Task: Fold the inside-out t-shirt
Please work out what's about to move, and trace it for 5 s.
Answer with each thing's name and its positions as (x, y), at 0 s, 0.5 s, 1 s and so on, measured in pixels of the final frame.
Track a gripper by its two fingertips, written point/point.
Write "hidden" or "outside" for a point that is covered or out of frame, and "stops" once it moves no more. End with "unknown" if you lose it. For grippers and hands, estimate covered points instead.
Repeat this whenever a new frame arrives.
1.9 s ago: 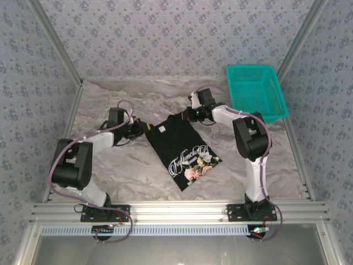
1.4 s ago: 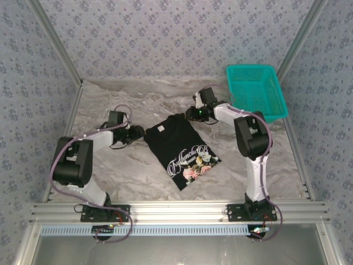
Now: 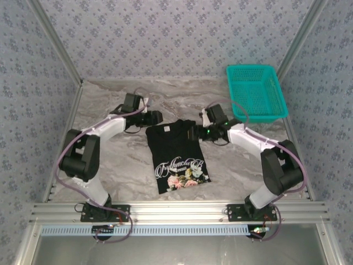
black t-shirt: (177, 156) (177, 156) (177, 156) (177, 156) (177, 156) (176, 143) (175, 130) (174, 106) (176, 127) (177, 139) (176, 133)
robot's left gripper: (153, 121)/(162, 119) (141, 131)/(151, 126) (145, 133)/(155, 129) (152, 133)/(159, 129) (155, 132)/(158, 130) (156, 130)/(156, 129) (154, 111)/(155, 110) (151, 74)/(152, 74) (162, 126)/(163, 126) (164, 131)/(165, 131) (159, 124)/(160, 124)
robot's right gripper: (190, 136)/(201, 136) (187, 124)/(198, 125) (185, 125)/(195, 126) (181, 126)/(190, 127) (179, 126)/(185, 127) (179, 123)/(179, 123) (181, 105)/(182, 105) (184, 70)/(185, 70) (188, 122)/(188, 122) (191, 127)/(192, 127) (187, 116)/(188, 116)

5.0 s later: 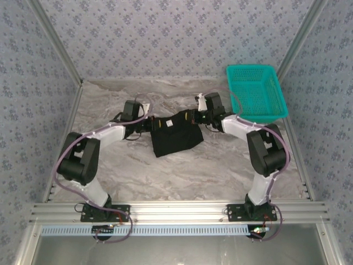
black t-shirt: (176, 133) (177, 130) (177, 130) (177, 130) (177, 129) (177, 129) (150, 120) (137, 116) (129, 112) (127, 110) (126, 108)
robot's left gripper: (159, 124)/(160, 124) (152, 124)/(158, 122) (141, 121)/(153, 118) (156, 127)/(166, 125) (156, 119)/(167, 117) (183, 128)/(194, 128) (148, 124)/(159, 123) (120, 114)/(132, 112) (123, 125)/(133, 120) (118, 117)/(127, 111) (107, 121)/(121, 116)
robot's right gripper: (187, 116)/(188, 116) (185, 113)/(190, 113) (190, 108)/(201, 109) (180, 116)/(189, 116) (186, 116)/(195, 117) (205, 116)/(216, 119) (204, 118)/(215, 121) (197, 118)/(208, 120) (194, 120)/(205, 121) (194, 121)/(205, 123) (212, 118)/(233, 115)

